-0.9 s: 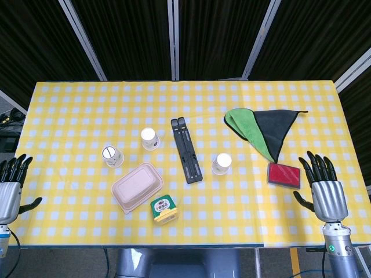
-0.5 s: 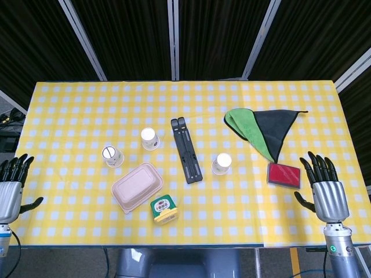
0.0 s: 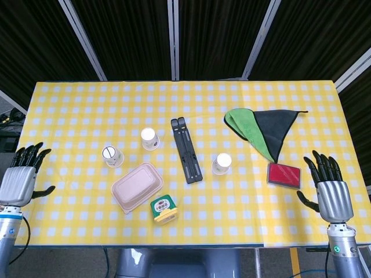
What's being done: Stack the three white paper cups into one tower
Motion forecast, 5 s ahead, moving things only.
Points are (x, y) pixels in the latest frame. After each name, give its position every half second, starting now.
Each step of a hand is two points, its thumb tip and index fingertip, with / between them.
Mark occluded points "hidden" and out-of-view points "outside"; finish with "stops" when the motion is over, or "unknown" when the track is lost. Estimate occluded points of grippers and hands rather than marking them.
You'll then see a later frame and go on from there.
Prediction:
white paper cup with black line: (112, 156) (112, 156) (112, 156) (112, 156) (119, 139) (134, 132) (145, 131) (150, 138) stops
left robot hand: (54, 187)/(50, 150) (82, 172)/(85, 141) (100, 165)/(106, 142) (107, 163)/(111, 145) (114, 146)/(118, 128) (128, 139)/(132, 121) (139, 137)/(144, 119) (140, 144)/(148, 108) (98, 163)/(99, 124) (67, 177)/(60, 137) (59, 182)/(49, 140)
right robot hand: (298, 192)/(304, 158) (301, 190)/(309, 156) (303, 189)/(313, 155) (304, 189)/(315, 155) (305, 188)/(316, 154) (307, 186)/(318, 152) (308, 184)/(319, 151) (308, 185)/(319, 151) (299, 184)/(307, 150) (275, 179)/(277, 147) (234, 173)/(230, 146)

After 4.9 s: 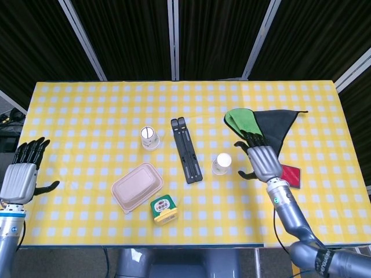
white paper cup: (221, 164) (222, 164) (222, 164) (218, 162) (197, 149) (173, 137) (158, 133) (149, 133) stops
left robot hand: (59, 182)/(49, 140) (59, 182)/(49, 140) (59, 182)/(49, 140) (58, 182)/(48, 140) (54, 179)/(42, 138) (52, 178)/(39, 136) (52, 177)/(40, 136) (53, 177)/(40, 136) (54, 178)/(43, 136) (55, 178)/(44, 137) (60, 185)/(51, 144)
right robot hand: (239, 172)/(235, 145) (221, 175)/(215, 150) (224, 174)/(219, 152) (221, 170)/(217, 151) (202, 158)/(198, 135) (178, 146)/(174, 125) (162, 141)/(158, 123) (153, 140)/(149, 123) (151, 140)/(143, 114) (172, 141)/(162, 110) (252, 166)/(252, 132)

